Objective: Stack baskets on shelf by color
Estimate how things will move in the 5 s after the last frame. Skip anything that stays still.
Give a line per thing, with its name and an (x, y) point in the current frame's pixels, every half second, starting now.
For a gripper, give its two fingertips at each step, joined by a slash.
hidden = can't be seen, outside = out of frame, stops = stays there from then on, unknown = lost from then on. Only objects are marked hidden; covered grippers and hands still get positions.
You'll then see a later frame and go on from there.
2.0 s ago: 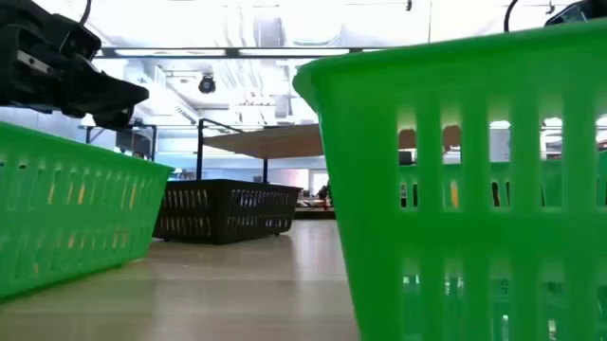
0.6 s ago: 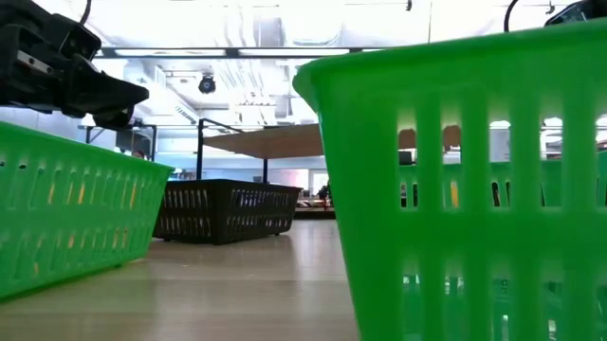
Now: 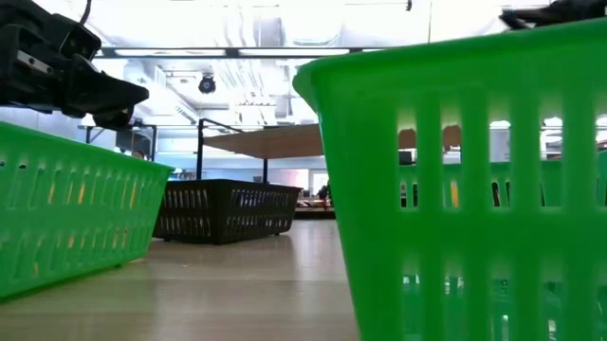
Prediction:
robot's right gripper: (479, 40)/(479, 41) (472, 28)/(472, 28) (486, 30)/(486, 30) outside outside outside outside outside (397, 80)/(397, 80) (420, 91)/(420, 91) (419, 79)/(421, 82)

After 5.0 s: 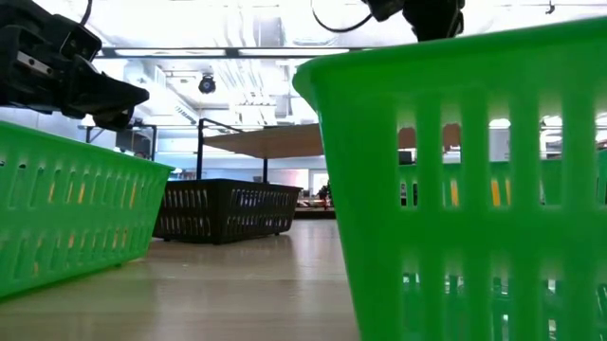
yellow plastic basket: (64, 212) (64, 212) (64, 212) (64, 212) (64, 212) (64, 212) (64, 212) (65, 204) (65, 165) (66, 125) (184, 54)
robot's left gripper: (143, 108)/(143, 108) (143, 108)/(143, 108) (144, 104)/(144, 104) outside (150, 37)/(150, 37) (60, 81)/(54, 75) (14, 161)/outside (14, 178)/outside (15, 195)/outside outside outside
robot's right gripper: (419, 79)/(421, 82) outside/(388, 8) outside outside outside outside outside outside outside outside outside

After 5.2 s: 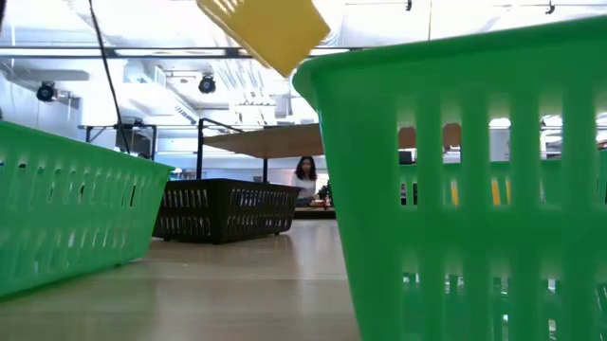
yellow plastic basket: (263, 17) (270, 103) (259, 114) (257, 117) (257, 117) (257, 117) (257, 117) hidden hidden (257, 117) (257, 117)
green plastic basket: (479, 189) (479, 189) (479, 189) (479, 189) (479, 189) (479, 189) (475, 184) (450, 149) (383, 71) (318, 5) (321, 35)
robot's left gripper: outside (249, 97)/(249, 97) (236, 112)/(236, 112) (241, 96)/(234, 96) (227, 29)/(223, 20) outside (98, 6)/outside (68, 25)/outside (64, 2)/outside (54, 32)/outside (66, 34)/outside
robot's right gripper: outside outside outside outside outside outside outside outside/(605, 321) outside outside (308, 34)/(308, 34)

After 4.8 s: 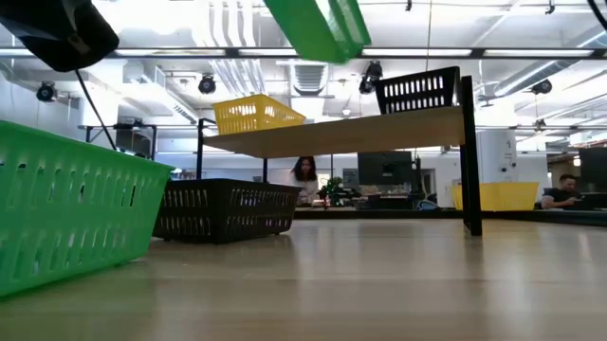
green plastic basket: (318, 11) (326, 71) (327, 99) (329, 104) stops
robot's left gripper: (63, 32)/outside (73, 36)/outside (75, 35)/outside (75, 33)/outside (76, 28)/outside (99, 36)/(70, 2) (112, 81)/(95, 54) outside outside outside outside
robot's right gripper: outside (316, 72)/(316, 72) (320, 108)/(320, 108) (319, 106)/(322, 107) (318, 62)/(327, 67) outside outside outside outside/(346, 2) stops

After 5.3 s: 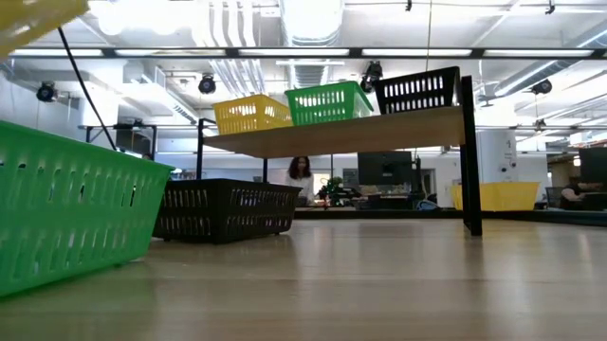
yellow plastic basket: (19, 9) (132, 30) (245, 51) (261, 77) (260, 93) (263, 91) (258, 104) (255, 111) stops
robot's left gripper: outside outside (247, 47)/(247, 47) (238, 87)/(238, 87) (233, 100)/(233, 100) (237, 95)/(237, 95) (239, 94)/(233, 95) (245, 69)/(240, 69) (206, 22)/(199, 14) (163, 2)/outside outside

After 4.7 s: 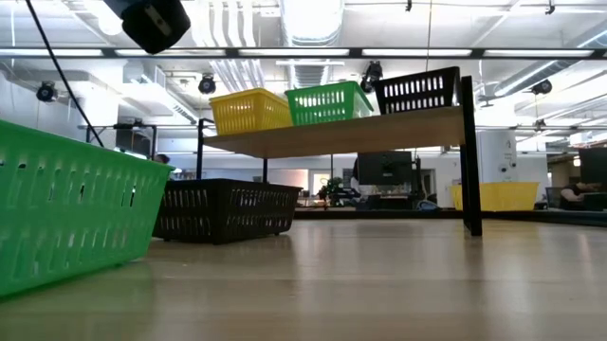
green plastic basket: hidden hidden hidden hidden (569, 61) (426, 36) (316, 27) (336, 73) (341, 80) (342, 89) (339, 99)
robot's left gripper: outside outside outside outside (35, 46)/(6, 22) outside outside outside outside outside outside
robot's right gripper: outside outside outside outside outside outside (296, 5)/(296, 5) (320, 65)/(320, 65) (328, 84)/(328, 84) (327, 88)/(330, 89) (323, 83)/(328, 86)

